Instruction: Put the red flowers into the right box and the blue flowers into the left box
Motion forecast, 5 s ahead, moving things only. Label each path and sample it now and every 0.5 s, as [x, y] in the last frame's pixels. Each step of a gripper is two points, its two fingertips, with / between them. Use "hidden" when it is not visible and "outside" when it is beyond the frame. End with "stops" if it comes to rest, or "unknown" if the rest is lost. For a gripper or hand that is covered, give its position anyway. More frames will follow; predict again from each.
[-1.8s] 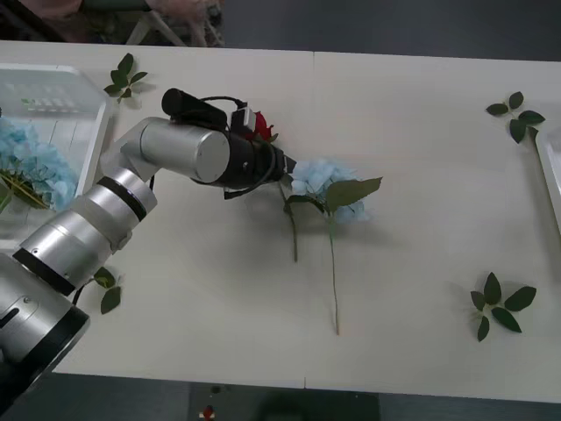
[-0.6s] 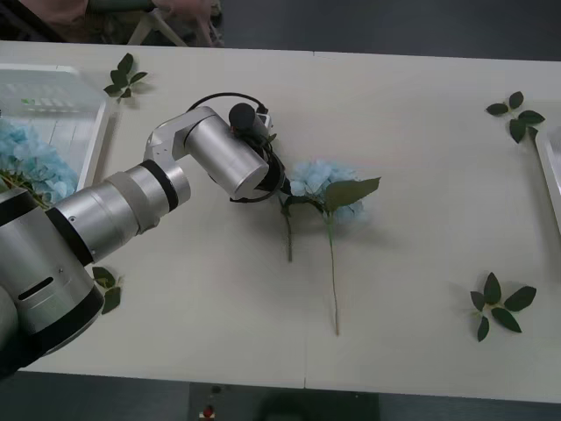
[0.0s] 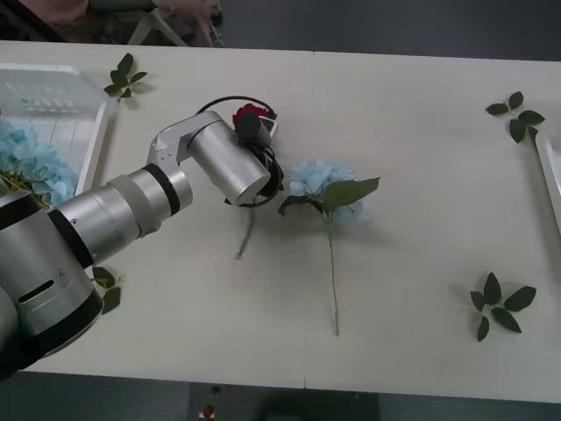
red rose: [252, 160] [240, 139] [228, 118] [213, 79] [259, 35] [352, 36] [403, 42] [414, 39] stops
left gripper: [264, 175]/[259, 177] [248, 158]/[243, 159] [233, 140]/[227, 140] [221, 93]/[215, 95] [273, 35]/[267, 39] [365, 27]/[359, 30] [415, 36]/[409, 39] [424, 30]/[418, 34] [424, 30]/[418, 33] [426, 29]/[418, 33] [436, 27]/[413, 34]
right gripper: outside outside [543, 176]/[554, 180] [520, 171]/[535, 175] [504, 156]/[521, 161] [477, 140]/[498, 147] [448, 135]/[472, 143] [418, 134]/[445, 142] [391, 131]/[420, 140] [380, 132]/[403, 139] [384, 129]/[389, 131]

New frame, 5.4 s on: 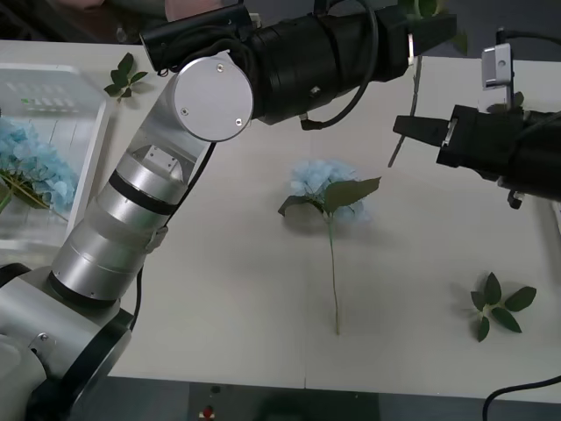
red rose: [424, 33] [545, 70] hidden hidden hidden hidden hidden hidden hidden hidden hidden
left gripper: [457, 25]/[401, 35] [417, 33]/[361, 28] [304, 166]/[266, 129] [261, 237]/[233, 182] stops
right gripper: [394, 124]/[398, 126] [529, 164]/[533, 167] outside outside outside outside [442, 198]/[473, 200] [409, 212]/[441, 213] [354, 236]/[388, 235] [310, 256]/[345, 253] [314, 256]/[343, 253]

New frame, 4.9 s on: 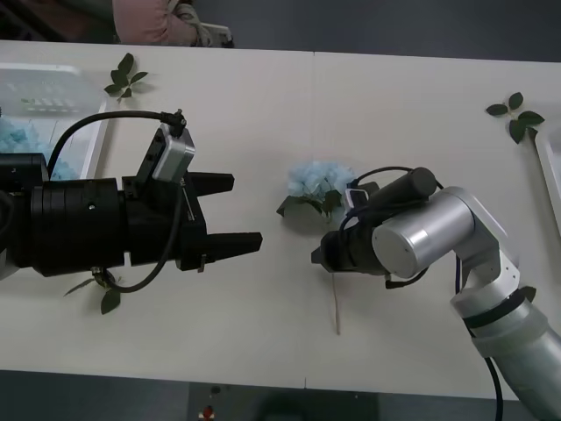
blue hydrangea: [328, 207] [328, 205] [343, 175] [415, 129] [393, 78] [352, 53] [353, 53] [353, 53] [308, 61] [263, 69] [120, 83]
left gripper: [261, 241]/[234, 182] [261, 241]/[234, 182] [261, 241]/[234, 182] [261, 241]/[234, 182] [267, 240]/[240, 184] [299, 232]/[272, 195] [336, 196]/[313, 173] [330, 193]/[327, 189] [285, 193]/[282, 190] [239, 194]/[236, 191] [122, 196]/[119, 193]
right gripper: [311, 257]/[345, 253] [327, 251]/[335, 251] [335, 220]/[341, 221] [404, 188]/[408, 190] [374, 155]/[379, 157] [326, 123]/[330, 125] [327, 121]/[331, 125] [327, 121]/[331, 125] [325, 120]/[344, 127] [322, 119]/[357, 129] [375, 139]/[407, 147]

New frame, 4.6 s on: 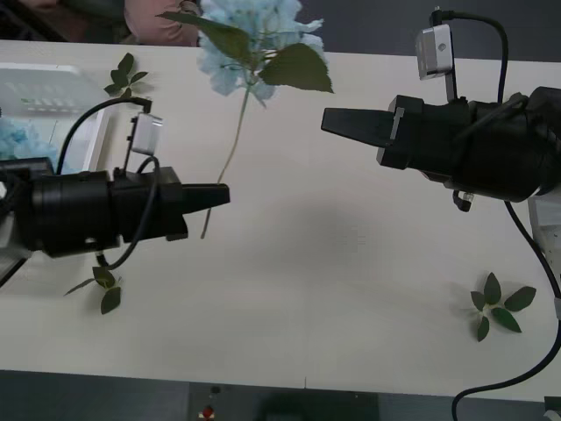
blue hydrangea: [254, 70] [86, 86] [9, 103] [33, 130] [75, 152] [91, 158] stops
left gripper: [230, 194]/[227, 191] [96, 197]/[92, 194] [24, 196]/[21, 193] [45, 210]/[16, 206] [47, 205]/[9, 201] [38, 195]/[2, 193] [42, 195]/[2, 194] [69, 196]/[29, 194] [115, 200]/[74, 196] [121, 204]/[79, 202] [131, 203]/[88, 202]
right gripper: [322, 119]/[359, 130] [389, 144]/[419, 151] [477, 170]/[499, 174] outside outside outside [550, 192]/[537, 139] stops

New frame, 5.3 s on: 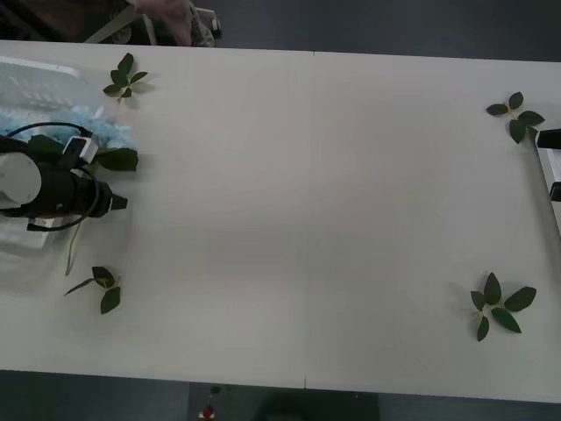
blue hydrangea: [88, 156] [92, 155] [118, 148] [43, 111] hidden hidden [47, 207] [55, 206] [60, 204] stops
left gripper: [127, 203]/[86, 202] [118, 203]/[102, 203] [122, 188]/[114, 189] outside outside outside outside outside outside [95, 138]/[45, 100] [160, 164]/[118, 125]

